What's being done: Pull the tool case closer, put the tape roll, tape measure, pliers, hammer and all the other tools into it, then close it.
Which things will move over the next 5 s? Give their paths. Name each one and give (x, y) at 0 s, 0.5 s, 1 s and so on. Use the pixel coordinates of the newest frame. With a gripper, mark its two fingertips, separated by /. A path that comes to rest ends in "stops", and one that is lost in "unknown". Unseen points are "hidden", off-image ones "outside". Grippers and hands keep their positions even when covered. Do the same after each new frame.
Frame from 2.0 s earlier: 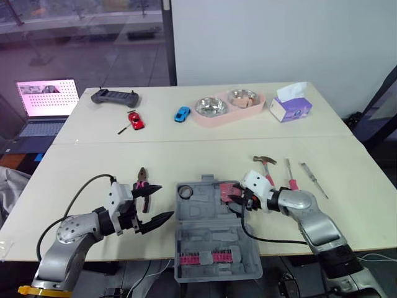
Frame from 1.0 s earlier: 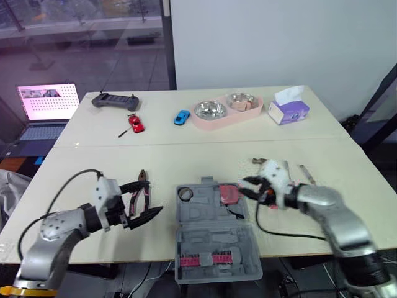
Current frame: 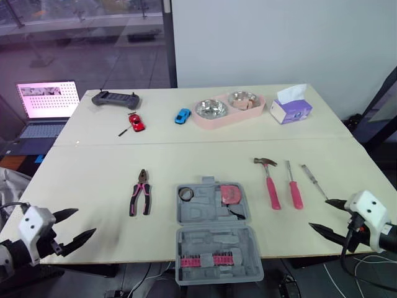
pink and black pliers: (141, 193) (141, 193) (143, 192) (145, 191) (145, 191) (145, 191) (144, 191) (142, 190) (152, 191) (161, 192) (160, 192)
left gripper: (79, 209)/(97, 228) (91, 203)/(109, 221) (127, 191)/(131, 206) (150, 187)/(143, 198) (155, 188)/(144, 195) (159, 189)/(143, 193) (154, 187)/(147, 193) (151, 183)/(156, 194) (160, 183)/(165, 196) (170, 184)/(174, 199) (169, 183)/(174, 199)
right gripper: (324, 201)/(308, 223) (316, 189)/(296, 209) (274, 171)/(258, 194) (240, 171)/(230, 199) (225, 177)/(220, 209) (223, 177)/(220, 210) (221, 175)/(219, 207) (216, 179)/(217, 209) (198, 184)/(199, 209) (181, 188)/(181, 209) (179, 188)/(180, 202)

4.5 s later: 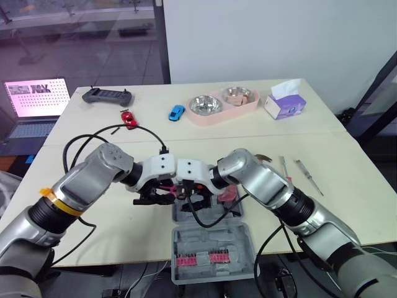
pink and black pliers: (161, 192) (160, 192) (159, 192) (174, 197) (192, 202) (204, 203) (203, 204) (199, 206) (199, 208) stops
left gripper: (170, 184)/(174, 199) (169, 183)/(174, 199) (169, 183)/(173, 199) (153, 175)/(163, 197) (141, 172)/(147, 197) (144, 184)/(151, 212) (145, 183)/(153, 210) (147, 179)/(155, 206) stops
right gripper: (181, 188)/(181, 209) (179, 188)/(180, 202) (178, 189)/(179, 196) (190, 194)/(191, 199) (207, 197)/(208, 203) (218, 197)/(218, 203) (216, 199)/(216, 205) (212, 201)/(212, 207) (212, 204)/(212, 210) (207, 205)/(207, 212) (201, 205)/(200, 214)

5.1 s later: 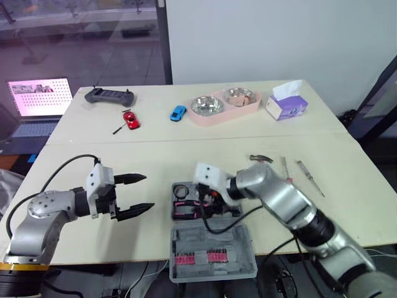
grey tool case: (212, 232) (211, 231) (211, 232) (212, 235) (214, 234) (214, 234) (215, 234) (215, 233) (215, 225) (217, 211) (219, 204)
pink and black pliers: (199, 209) (199, 209) (200, 210) (202, 213) (204, 213) (204, 213) (205, 213) (205, 212) (208, 205) (211, 193) (212, 187)
clear tester screwdriver: (309, 177) (309, 177) (309, 180) (310, 186) (313, 184) (314, 183) (315, 183) (316, 183) stops
pink-handled hammer: (265, 179) (265, 179) (265, 181) (266, 186) (268, 184) (269, 183) (270, 183) (271, 183) stops
pink tape measure: hidden (225, 191) (225, 192) (227, 197) (228, 196) (229, 195) (229, 195) (230, 195) (232, 189) (235, 180) (235, 175)
black tape roll: (181, 192) (181, 192) (181, 193) (183, 197) (184, 195) (184, 195) (185, 194) (185, 194) (189, 187) (193, 176) (194, 171)
left gripper: (148, 177)/(155, 203) (147, 180)/(155, 206) (148, 181)/(157, 207) (147, 179)/(156, 205) (146, 184)/(153, 210) (148, 201)/(154, 219) (152, 221)/(157, 229) (167, 227)/(170, 230) (179, 215)/(182, 217) (184, 201)/(187, 202) (186, 194)/(190, 196)
right gripper: (200, 206)/(198, 214) (188, 205)/(188, 208) (194, 212)/(195, 215) (196, 212)/(197, 215) (206, 201)/(206, 204) (226, 207)/(225, 210) (249, 217)/(247, 221) (251, 221)/(249, 224) (242, 212)/(241, 214) (240, 197)/(239, 200) (240, 191)/(239, 194)

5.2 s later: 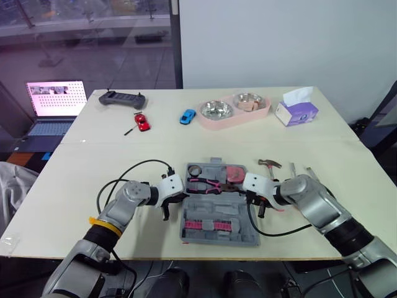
clear tester screwdriver: (319, 184) hidden hidden hidden (315, 181) (315, 181) (315, 181) (315, 181) (312, 181) (313, 158) (246, 184)
left gripper: (187, 194)/(190, 196) (167, 196)/(169, 199) (146, 199)/(148, 202) (112, 201)/(120, 213) (93, 202)/(106, 223) (135, 196)/(148, 222) (178, 189)/(190, 221) (189, 185)/(200, 218) (185, 186)/(196, 218) (171, 181)/(182, 209) (161, 179)/(170, 206)
right gripper: (240, 191)/(239, 193) (258, 187)/(257, 190) (276, 184)/(275, 186) (319, 188)/(309, 200) (351, 190)/(333, 208) (336, 186)/(320, 195) (321, 182)/(308, 183) (315, 181)/(300, 183) (311, 178)/(308, 181) (311, 160)/(310, 162) (250, 187)/(249, 191)

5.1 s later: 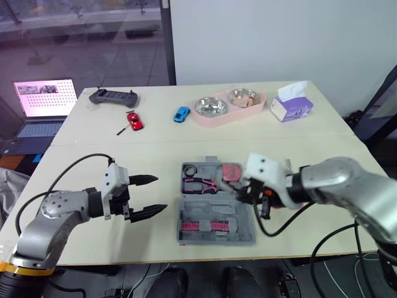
clear tester screwdriver: (233, 189) (225, 194) (216, 199) (208, 204) (205, 204) stops
left gripper: (159, 178)/(167, 205) (158, 184)/(165, 212) (156, 190)/(163, 219) (155, 196)/(161, 226) (154, 197)/(160, 228) (154, 199)/(159, 230) (154, 198)/(160, 229) (156, 198)/(161, 228) (154, 196)/(161, 226) (153, 193)/(160, 222) (153, 192)/(159, 222)
right gripper: (238, 192)/(236, 197) (228, 196)/(227, 200) (218, 199)/(217, 203) (208, 202)/(208, 206) (204, 201)/(204, 206) (201, 201)/(201, 206) (199, 201)/(199, 207) (198, 199)/(199, 207) (196, 197)/(196, 201) (195, 196)/(195, 199) (198, 200)/(198, 203)

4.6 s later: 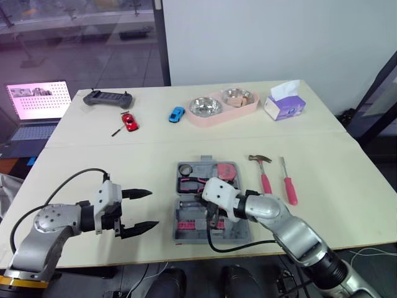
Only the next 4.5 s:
left gripper: (153, 192)/(159, 222) (153, 192)/(159, 222) (153, 191)/(160, 220) (142, 191)/(151, 218) (115, 193)/(126, 217) (91, 196)/(104, 219) (112, 198)/(122, 222) (126, 198)/(137, 223) (140, 198)/(151, 224) (152, 197)/(162, 224)
right gripper: (195, 196)/(195, 199) (198, 201)/(199, 204) (202, 203)/(202, 206) (230, 198)/(229, 202) (292, 191)/(284, 201) (339, 191)/(319, 209) (319, 193)/(298, 210) (300, 185)/(282, 197) (281, 176)/(267, 183) (265, 169)/(255, 171)

